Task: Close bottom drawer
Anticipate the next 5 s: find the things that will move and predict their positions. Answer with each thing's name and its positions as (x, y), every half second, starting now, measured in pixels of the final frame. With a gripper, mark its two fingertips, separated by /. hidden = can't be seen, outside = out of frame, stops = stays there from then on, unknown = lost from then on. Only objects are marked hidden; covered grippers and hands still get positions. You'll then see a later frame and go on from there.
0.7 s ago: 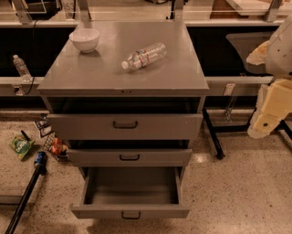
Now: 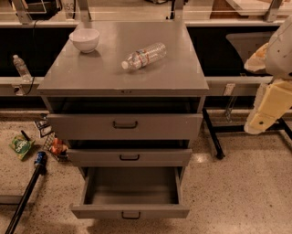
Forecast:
robot gripper with yellow fingers: (245, 67)/(248, 69) (228, 105)/(230, 109) (212, 144)/(213, 149) (200, 155)/(200, 159) (188, 166)/(188, 170) (173, 179)/(173, 182) (151, 194)/(151, 198) (151, 196)/(151, 200) (150, 201)/(150, 205) (148, 207)/(148, 211) (146, 212)/(146, 216)

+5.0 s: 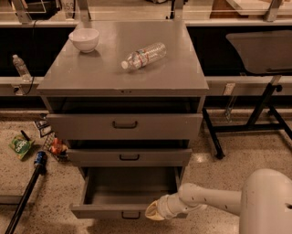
gray drawer with black handle: (130, 194) (130, 194) (130, 194) (130, 192) (131, 189) (131, 185) (131, 182) (131, 179) (132, 177) stops
robot gripper with yellow fingers: (146, 212)/(146, 216) (146, 214)/(146, 218) (146, 215)/(145, 219) (146, 213)/(146, 217) (148, 207)/(148, 211) (148, 203)/(147, 207) (148, 199)/(147, 203) (148, 194)/(148, 199) (149, 190)/(149, 194) (149, 186)/(149, 190) (151, 191)/(151, 195)

